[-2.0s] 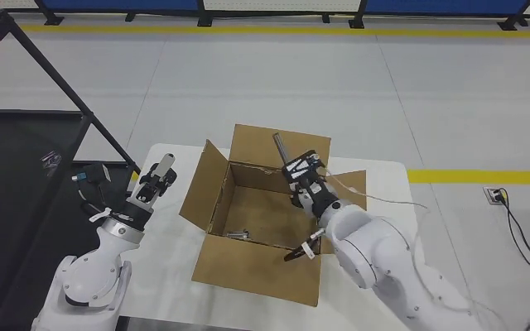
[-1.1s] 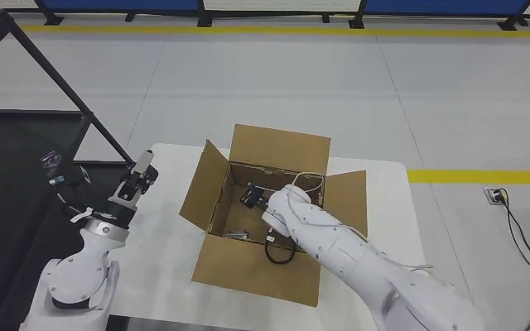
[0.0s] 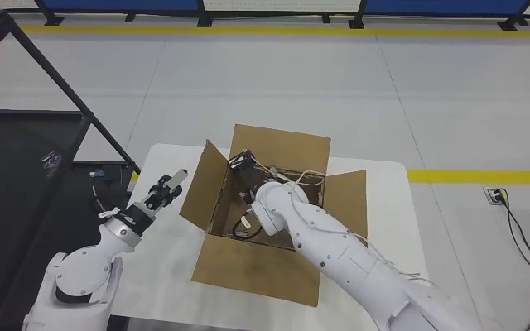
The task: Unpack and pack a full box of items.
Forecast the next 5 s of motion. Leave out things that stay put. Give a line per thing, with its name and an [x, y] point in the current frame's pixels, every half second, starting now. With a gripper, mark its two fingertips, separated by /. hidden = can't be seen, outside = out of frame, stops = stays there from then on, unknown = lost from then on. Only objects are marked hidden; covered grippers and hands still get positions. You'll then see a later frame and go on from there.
robot's left gripper: [174, 181]/[185, 171] [187, 185]/[201, 177] [213, 186]/[235, 183] [239, 188]/[266, 186] [247, 189]/[276, 186] [249, 188]/[278, 184] [249, 191]/[278, 183] [250, 189]/[278, 179] [249, 190]/[277, 179] [245, 176]/[267, 164] [203, 192]/[207, 181]
robot's right gripper: [238, 197]/[278, 173] [262, 202]/[311, 182] [294, 186]/[335, 180] [381, 192]/[377, 198] [370, 181]/[378, 201] [348, 193]/[348, 208] [317, 194]/[314, 203] [281, 200]/[303, 203] [280, 200]/[304, 202] [285, 192]/[304, 195] [293, 180]/[313, 189]

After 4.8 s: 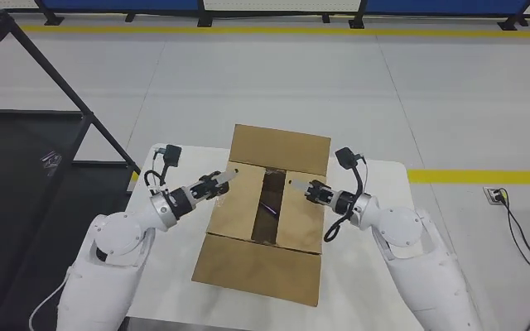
cardboard box: [266, 214] [266, 214] [266, 214] [268, 200] [268, 204] [267, 209] stops
robot's left gripper: [224, 179]/[235, 170] [199, 231]/[202, 226] [209, 261]/[208, 260] [214, 246]/[205, 244] [215, 222]/[210, 219] [219, 202]/[232, 197] [227, 189]/[250, 189] [215, 175]/[236, 168] [178, 177]/[182, 157] [179, 207]/[178, 184] [186, 225]/[181, 198]
robot's right gripper: [290, 182]/[310, 188] [328, 143]/[334, 163] [344, 130]/[348, 155] [328, 137]/[327, 162] [341, 129]/[327, 152] [327, 142]/[319, 160] [303, 167]/[311, 190] [295, 176]/[302, 203] stops

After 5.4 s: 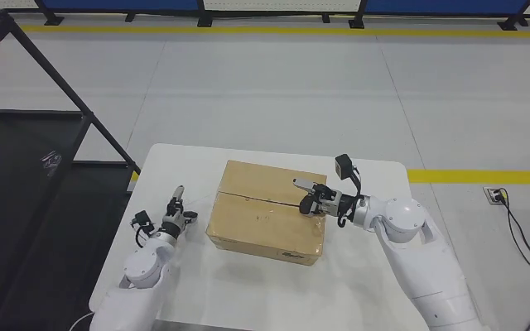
clear tape strip: [186, 209] [170, 193] [169, 184] [177, 176] [190, 171] [212, 172] [230, 173] [241, 177] [252, 183] [261, 189] [267, 194]
robot's left gripper: [191, 214]/[180, 185] [172, 182]/[154, 158] [155, 167]/[136, 145] [158, 152]/[140, 132] [172, 144]/[157, 125] [205, 143]/[206, 129] [248, 151]/[267, 143] [266, 156]/[292, 150] [287, 164]/[321, 162] [302, 171]/[339, 172] [317, 177]/[356, 180]
robot's right gripper: [295, 179]/[302, 205] [295, 179]/[302, 205] [295, 179]/[302, 205] [295, 180]/[302, 205] [291, 182]/[300, 207] [292, 183]/[300, 208] [300, 186]/[305, 209] [324, 199]/[322, 218] [341, 207]/[334, 226] [349, 210]/[340, 228] [353, 210]/[342, 229]

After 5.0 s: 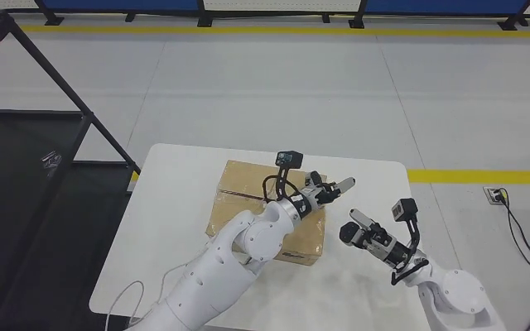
robot's left gripper: [317, 177]/[356, 180] [330, 181]/[371, 187] [258, 137]/[280, 130] [196, 166]/[204, 150] [196, 169]/[202, 152] [188, 171]/[192, 153] [175, 177]/[174, 158] [163, 185]/[158, 166] [161, 188]/[155, 170] [167, 189]/[162, 170] [178, 184]/[176, 165]
robot's right gripper: [353, 210]/[342, 229] [358, 215]/[346, 233] [356, 207]/[343, 217] [325, 172]/[320, 197] [304, 177]/[311, 203] [290, 178]/[299, 203] [261, 177]/[276, 201] [232, 176]/[253, 198] [215, 171]/[239, 193] [204, 180]/[231, 199] [221, 184]/[247, 203]

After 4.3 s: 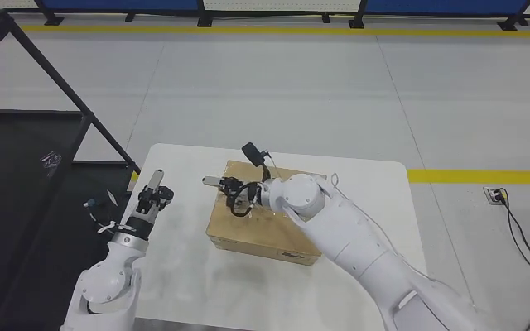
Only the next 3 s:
robot's left gripper: [164, 189]/[159, 170] [173, 186]/[170, 167] [182, 182]/[181, 163] [185, 179]/[185, 160] [189, 177]/[190, 157] [192, 175]/[195, 155] [194, 174]/[197, 154]
robot's right gripper: [203, 178]/[230, 197] [212, 185]/[238, 204] [238, 182]/[264, 203] [280, 178]/[304, 203] [303, 176]/[323, 206] [311, 179]/[328, 209] [312, 183]/[327, 215]

